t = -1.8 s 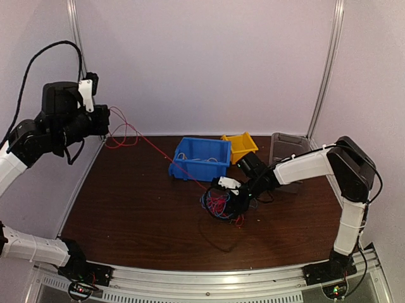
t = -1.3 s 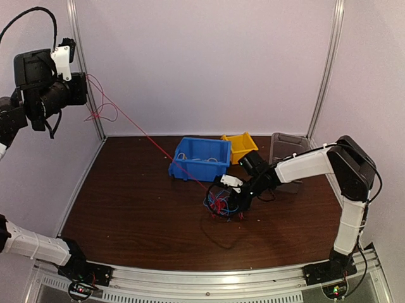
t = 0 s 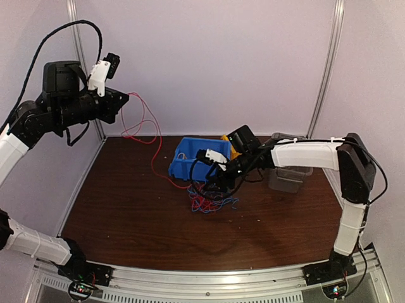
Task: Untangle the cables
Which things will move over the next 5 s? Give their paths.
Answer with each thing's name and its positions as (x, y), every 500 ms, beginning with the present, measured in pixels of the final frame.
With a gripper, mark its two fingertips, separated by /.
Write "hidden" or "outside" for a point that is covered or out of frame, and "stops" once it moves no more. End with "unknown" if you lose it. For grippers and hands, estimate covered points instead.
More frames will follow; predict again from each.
red cable: (155, 145) (141, 124) (92, 84) (57, 67) (102, 102) (129, 138) (150, 154) (163, 159) (164, 161) (177, 151) (227, 92)
red cable: (205, 203) (206, 203) (206, 202) (211, 201) (220, 201) stops
red cable: (201, 202) (202, 202) (202, 202) (206, 201) (214, 202) stops
blue cable: (213, 199) (212, 199) (211, 200) (216, 203) (226, 205) stops
robot's left gripper: (128, 98)/(128, 98) (125, 93)/(126, 93) (69, 35)/(69, 35) (19, 9)/(19, 9) (90, 58)/(90, 58) (119, 89)/(119, 89) (139, 114)/(139, 114) (148, 120)/(148, 120) (152, 123)/(152, 123) (142, 120)/(155, 123) (163, 128)/(172, 135)
robot's right gripper: (204, 189)/(207, 178) (194, 188)/(195, 186) (192, 189)/(194, 186) (218, 202)/(219, 199) (230, 197)/(231, 188) (220, 168)/(223, 154) (187, 152)/(192, 136) (164, 161)/(169, 143) (158, 146)/(160, 142) (172, 126)/(172, 126) (226, 69)/(226, 69)

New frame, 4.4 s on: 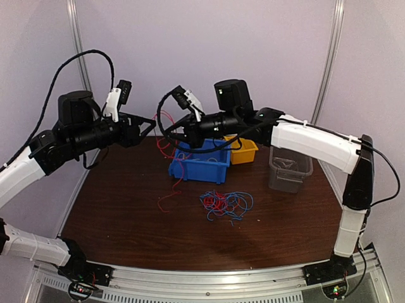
red cable: (170, 158) (220, 100) (267, 79) (294, 82) (298, 109) (293, 142) (287, 164) (287, 165) (287, 165) (287, 165) hidden
robot's left gripper: (143, 120)/(155, 123) (157, 126)/(169, 132) (190, 150)/(186, 158) (197, 171)/(186, 180) (203, 173)/(192, 182) (211, 156)/(208, 167) (204, 140)/(211, 151) (214, 161)/(217, 169) (215, 169)/(219, 175) (206, 199)/(210, 201) (197, 206)/(203, 209)
robot's right gripper: (167, 133)/(167, 132) (221, 72)/(221, 72) (269, 53)/(269, 53) (294, 56)/(294, 56) (300, 77)/(300, 77) (291, 135)/(292, 135) (286, 128)/(297, 122) (285, 150)/(274, 137) (282, 154)/(270, 141) (253, 176)/(257, 166) (231, 200)/(234, 189)

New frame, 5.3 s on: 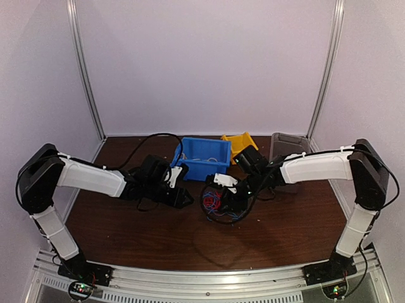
red cable: (219, 201) (218, 201) (215, 195) (211, 178) (211, 166) (212, 151) (215, 145) (216, 158) (215, 160) (220, 123) (224, 109)
blue cable: (225, 206) (225, 206) (225, 204) (222, 196) (221, 193) (222, 190) (222, 189) (222, 193) (223, 197) (225, 203) (225, 203)
robot's left gripper: (185, 199)/(193, 202) (184, 195)/(193, 197) (184, 194)/(192, 196) (186, 178)/(193, 183) (198, 171)/(207, 178) (211, 175)/(213, 176) (200, 186)/(203, 188) (195, 161)/(204, 169) (215, 159)/(220, 162) (207, 190)/(210, 192) (205, 197)/(207, 198)
robot's right gripper: (219, 210)/(221, 200) (214, 212)/(215, 205) (216, 207)/(216, 207) (212, 151)/(212, 151) (212, 140)/(212, 140) (211, 120)/(211, 120) (222, 94)/(222, 94) (220, 125)/(220, 125) (218, 125)/(218, 125) (235, 73)/(235, 73) (248, 49)/(248, 49)

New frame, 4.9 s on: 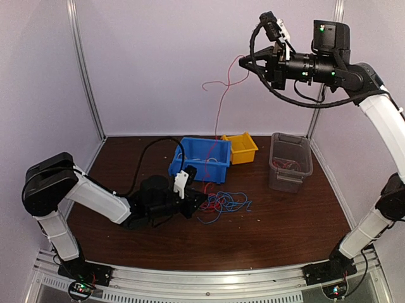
red cable: (221, 112) (233, 101) (246, 92) (241, 103) (267, 81) (282, 74) (269, 99) (281, 100) (298, 109) (295, 141) (288, 164)
red cable: (211, 201) (213, 202) (214, 202) (209, 202) (198, 204) (191, 205) stops
blue cable: (225, 203) (227, 202) (228, 201) (225, 202) (217, 204) (210, 205) stops
robot's left gripper: (205, 195)/(207, 196) (207, 198)/(209, 199) (206, 199)/(210, 202) (208, 201)/(208, 201) (185, 208)/(185, 208) (181, 212)/(181, 212) (183, 208)/(183, 208) stops
robot's right gripper: (241, 62)/(241, 62) (264, 20)/(264, 20) (280, 11)/(280, 11) (256, 61)/(256, 61) (305, 6)/(305, 6) (290, 44)/(290, 44) (289, 66)/(289, 66) (304, 56)/(304, 56) (315, 64)/(315, 64) (308, 106)/(308, 106) (298, 133)/(306, 131)

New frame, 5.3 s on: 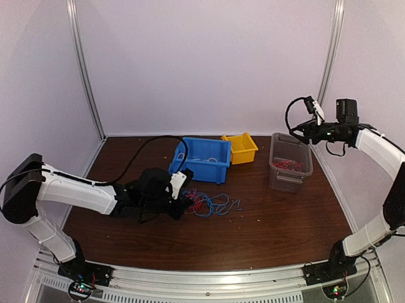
red cable: (193, 201) (202, 217) (204, 223) (206, 225) (206, 227) (206, 226) (216, 179) (228, 164) (232, 161) (234, 158) (233, 158)
blue cable: (210, 204) (210, 213) (211, 217) (211, 220) (212, 220) (212, 222) (214, 227) (217, 230) (219, 232) stops
robot's left gripper: (191, 202)/(191, 202) (198, 198)/(198, 198) (203, 210)/(203, 210) (207, 214)/(207, 214) (208, 215)/(208, 215) (209, 214)/(209, 216) (208, 216)/(209, 219) (205, 209)/(209, 214) (211, 194)/(220, 205) (233, 200)/(240, 210) (200, 190)/(211, 199)
robot's right gripper: (289, 132)/(296, 128) (241, 171)/(242, 161) (223, 189)/(220, 179) (223, 193)/(219, 182) (219, 203)/(215, 193) (214, 201)/(214, 201) (227, 130)/(227, 130) (249, 88)/(249, 88) (246, 90)/(246, 90) (243, 88)/(243, 88) (243, 86)/(243, 86)

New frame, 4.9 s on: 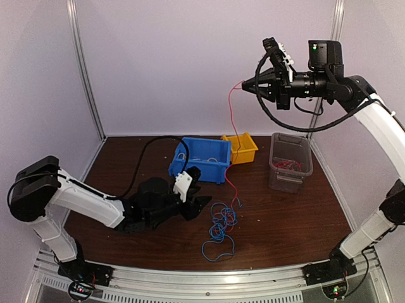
red cable: (233, 158) (232, 156) (261, 128) (280, 109) (287, 102) (278, 116) (242, 172) (242, 197) (242, 200) stops
blue cable: (221, 230) (221, 231) (222, 226) (219, 224) (215, 222) (204, 225) (203, 223) (201, 223) (198, 224) stops
robot's left gripper: (201, 189)/(211, 198) (234, 200)/(241, 210) (229, 211)/(231, 213) (222, 210)/(225, 214) (219, 205)/(228, 212) (206, 204)/(212, 208) (201, 204)/(203, 206) (198, 205)/(201, 208) (192, 205)/(195, 208) stops
robot's right gripper: (243, 86)/(243, 86) (242, 85)/(242, 85) (291, 30)/(291, 30) (320, 5)/(320, 5) outside (332, 23)/(332, 23) (285, 141)/(285, 141) (275, 197)/(275, 180) (222, 196)/(221, 185) (204, 207)/(203, 197) (200, 208)/(199, 203)

